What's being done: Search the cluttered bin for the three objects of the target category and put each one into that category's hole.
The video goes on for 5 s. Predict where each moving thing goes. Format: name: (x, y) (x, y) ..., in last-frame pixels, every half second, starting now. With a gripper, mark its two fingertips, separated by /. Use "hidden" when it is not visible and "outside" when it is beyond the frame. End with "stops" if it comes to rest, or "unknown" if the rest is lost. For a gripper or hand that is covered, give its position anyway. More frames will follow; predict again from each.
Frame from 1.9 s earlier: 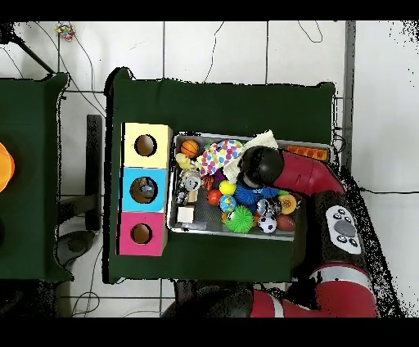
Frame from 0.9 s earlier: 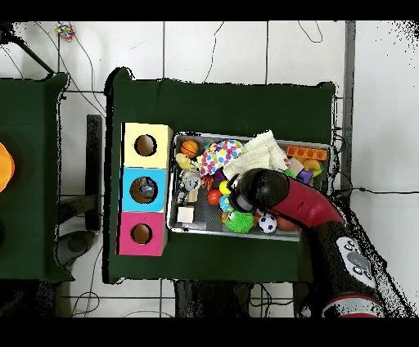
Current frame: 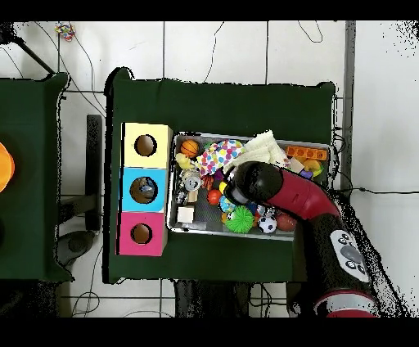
gripper: (240, 181)/(240, 181) (253, 155)/(253, 155) (273, 140)/(273, 140) (294, 142)/(294, 142) (300, 147)/(300, 147) (301, 145)/(301, 145) (301, 144)/(301, 144) (301, 145)/(301, 145) (302, 149)/(302, 149) (305, 157)/(305, 157) (310, 161)/(310, 161)

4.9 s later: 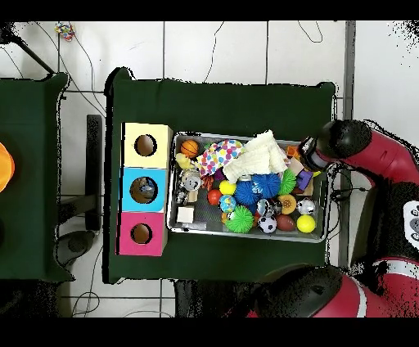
cream cloth: (255, 158) (255, 158) (255, 158) (255, 158) (255, 158) (254, 158) (250, 159) (246, 160) (242, 160) (239, 162) (238, 164)
polka-dot cloth: (220, 156) (220, 156) (220, 156) (220, 156) (220, 156) (219, 156) (216, 157) (213, 158) stops
green spiky ball: (285, 182) (285, 182) (285, 182) (285, 182) (284, 182) (283, 183) (280, 183) (277, 183) (275, 185) stops
blue spiky toy: (257, 189) (257, 189) (257, 189) (257, 189) (257, 189) (256, 189) (254, 190) (252, 190) (249, 191) (248, 192) (247, 194)
yellow smiley ball: (227, 187) (227, 187) (227, 187) (227, 187) (227, 187) (227, 187) (226, 188) (224, 189) (221, 190) stops
red ball: (215, 197) (215, 197) (215, 197) (215, 197) (215, 197) (215, 197) (214, 198) (212, 199) (210, 202) stops
gripper: (309, 160)/(309, 160) (310, 162)/(310, 162) (310, 162)/(310, 162) (310, 163)/(310, 163) (301, 163)/(301, 163) (300, 162)/(300, 162) (293, 161)/(293, 161) (286, 160)/(286, 160) (276, 160)/(276, 160) (263, 163)/(263, 163) (259, 171)/(259, 171)

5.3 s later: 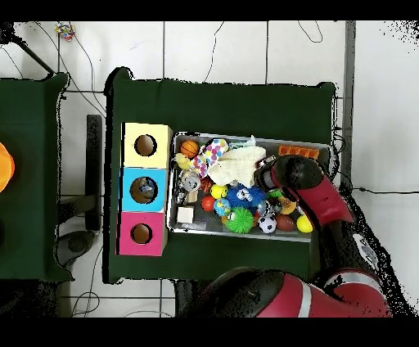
gripper: (259, 176)/(259, 176) (263, 187)/(263, 187) (275, 198)/(275, 198) (285, 194)/(285, 194) (309, 166)/(309, 166) (317, 140)/(317, 140) (317, 124)/(317, 124) (315, 119)/(315, 119) (297, 112)/(297, 112) (274, 106)/(274, 106) (272, 108)/(272, 108)

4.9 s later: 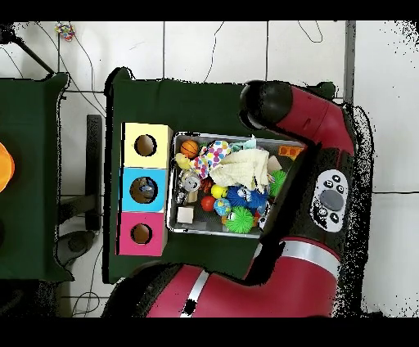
gripper: (272, 107)/(272, 107) (279, 117)/(279, 117) (271, 126)/(272, 126) (255, 117)/(265, 126) (254, 113)/(265, 122) (258, 127)/(268, 135) (257, 145)/(266, 154) (254, 148)/(263, 157) (253, 144)/(262, 153) (254, 140)/(263, 148) (254, 137)/(263, 145)

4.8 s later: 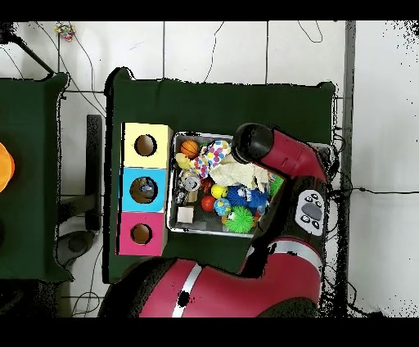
cream cloth: (240, 169) (240, 169) (240, 169) (240, 169) (240, 169) (240, 170) (240, 170) (240, 170) (241, 170) (243, 168) (254, 158)
gripper: (254, 137)/(263, 146) (251, 138)/(260, 147) (247, 145)/(255, 155) (245, 140)/(254, 150) (244, 148)/(253, 157) (240, 157)/(250, 165) (243, 151)/(252, 159) (243, 152)/(252, 158) (251, 155)/(251, 155) (255, 154)/(255, 154) (274, 144)/(274, 144)

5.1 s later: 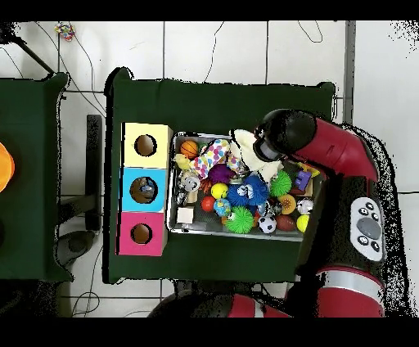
cream cloth: (257, 155) (274, 148) (286, 154) (288, 177) (295, 191) (305, 196) (302, 197) (297, 200) (292, 206) (288, 213) (288, 217)
light blue cloth: hidden hidden (262, 155) (263, 169) (275, 183) (289, 192) (289, 187) (290, 184) (295, 187) (298, 191) (298, 192)
polka-dot cloth: (237, 164) (237, 164) (236, 166) (238, 174) (240, 180) stops
gripper: (272, 145)/(272, 145) (295, 135)/(295, 135) (306, 148)/(306, 148) (309, 178)/(309, 178) (323, 198)/(323, 198) (334, 204)/(334, 204) (330, 205)/(330, 205) (324, 205)/(324, 205) (312, 214)/(312, 214) (300, 224)/(300, 224) (296, 228)/(296, 228)

